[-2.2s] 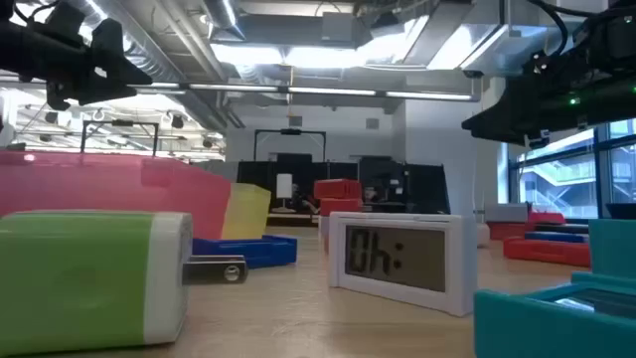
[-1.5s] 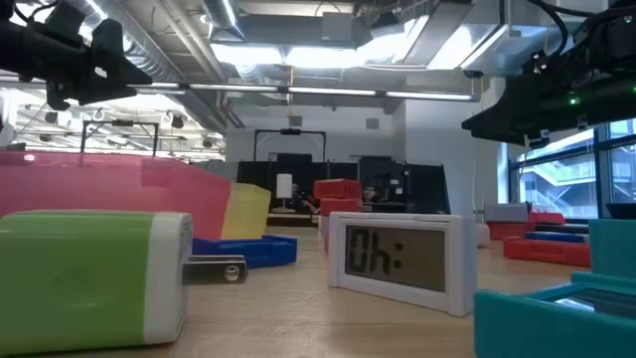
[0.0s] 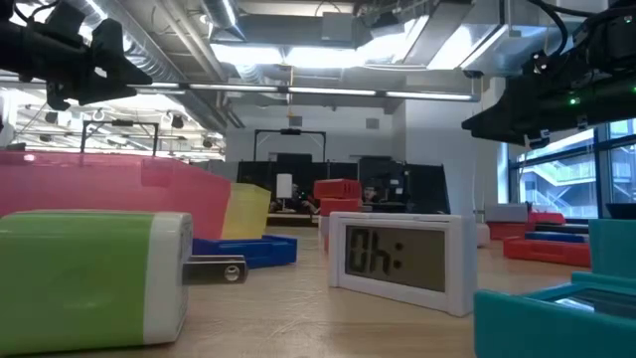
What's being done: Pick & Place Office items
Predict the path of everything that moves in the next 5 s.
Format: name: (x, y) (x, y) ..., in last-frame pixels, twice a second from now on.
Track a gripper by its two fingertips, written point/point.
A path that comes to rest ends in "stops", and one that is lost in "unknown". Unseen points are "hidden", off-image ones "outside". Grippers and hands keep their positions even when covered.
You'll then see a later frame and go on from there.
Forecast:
robot's left gripper: (137, 91)/(152, 81) (137, 91)/(152, 81) (137, 91)/(152, 81) (137, 91)/(152, 81) (137, 91)/(152, 81) (137, 91)/(152, 81) (137, 91)/(152, 81) (137, 91)/(152, 81) (137, 91)/(152, 81) (137, 91)/(152, 81) (149, 84)/(160, 69)

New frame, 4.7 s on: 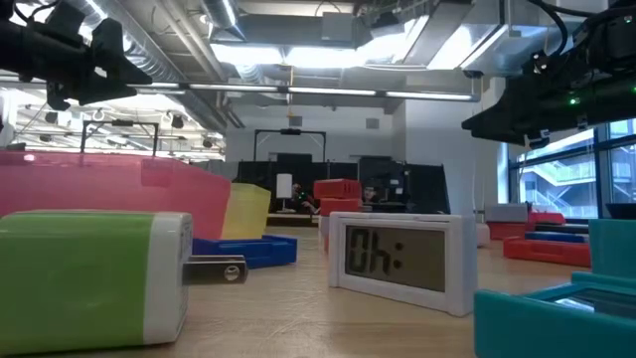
robot's left gripper: (137, 91)/(152, 80) (152, 80)/(161, 67) (151, 52)/(160, 39) (174, 38)/(189, 29) (243, 75)/(259, 75) (306, 101)/(307, 102) (342, 153)/(341, 153) (344, 165)/(345, 161) (344, 167)/(344, 167) (339, 183)/(337, 185) (337, 195)/(335, 198)

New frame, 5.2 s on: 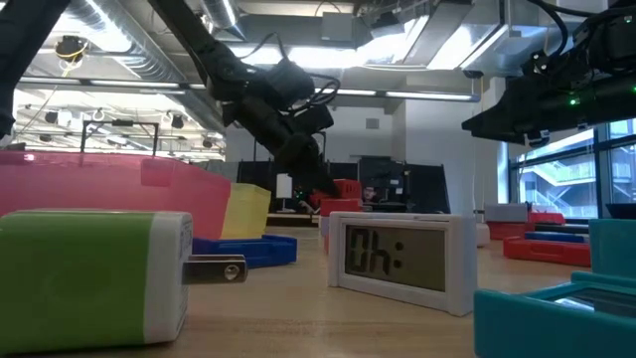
red plastic timer: (337, 189) (340, 188) (339, 165) (316, 128) (270, 114) (203, 167) hidden hidden hidden hidden hidden
robot's left gripper: (339, 192)/(339, 194) (339, 193)/(341, 192) (342, 168)/(347, 163) (313, 114)/(323, 106) (256, 116)/(270, 113) (205, 170)/(221, 171) (199, 202)/(215, 201) (192, 208)/(208, 208) (220, 182)/(238, 180) (296, 103)/(310, 94) (344, 113)/(346, 113)

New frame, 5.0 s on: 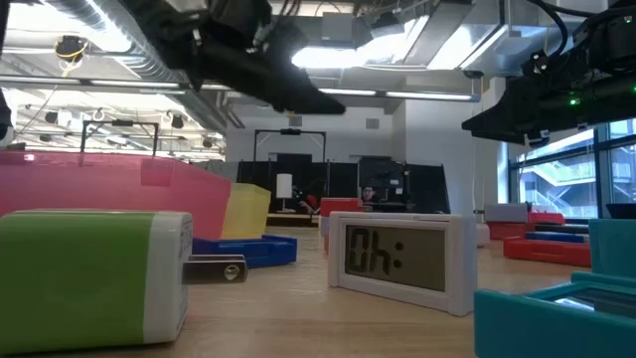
robot's left gripper: (344, 113)/(346, 113) (346, 155)/(359, 157) (349, 163)/(359, 167) (349, 161)/(360, 165) (345, 169)/(360, 167) (343, 185)/(350, 179) (345, 184)/(344, 184) (344, 197)/(345, 197) (341, 211)/(341, 208) (345, 205)/(348, 201) (340, 212)/(344, 211)

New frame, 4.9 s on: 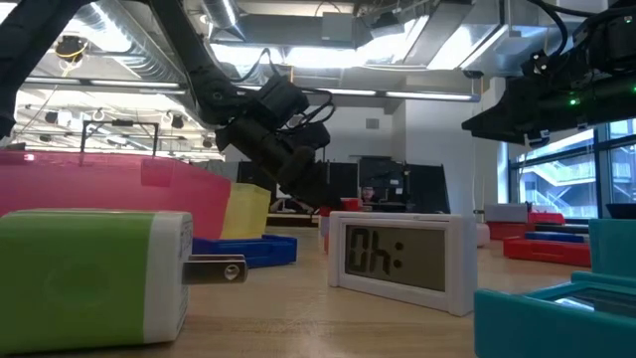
red plastic timer: (341, 207) (343, 207) (347, 180) hidden hidden hidden hidden hidden hidden hidden hidden
robot's left gripper: (340, 212)/(345, 210) (340, 212)/(344, 211) (352, 192)/(355, 190) (328, 149)/(329, 142) (260, 149)/(265, 143) (201, 185)/(213, 181) (195, 189)/(209, 186) (223, 154)/(237, 148) (258, 134)/(269, 124) (310, 171)/(327, 162) (326, 198)/(348, 192)

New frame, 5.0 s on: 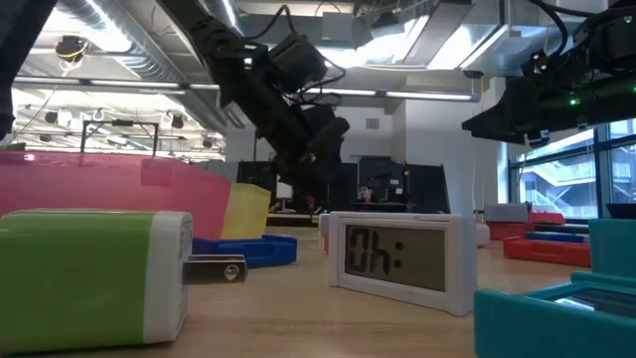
small lavender box: (336, 226) (336, 226) (336, 226) (330, 226) (317, 226) (317, 226) (317, 226) (319, 213) (278, 143) (188, 158) hidden
robot's left gripper: (326, 198)/(348, 192) (313, 202)/(340, 196) (330, 209)/(357, 203) (304, 214)/(330, 213) (326, 190)/(353, 189) (310, 211)/(348, 218) (311, 224)/(343, 231) (324, 218)/(343, 223) (278, 141)/(293, 149) (194, 164)/(209, 173) (194, 203)/(211, 209)

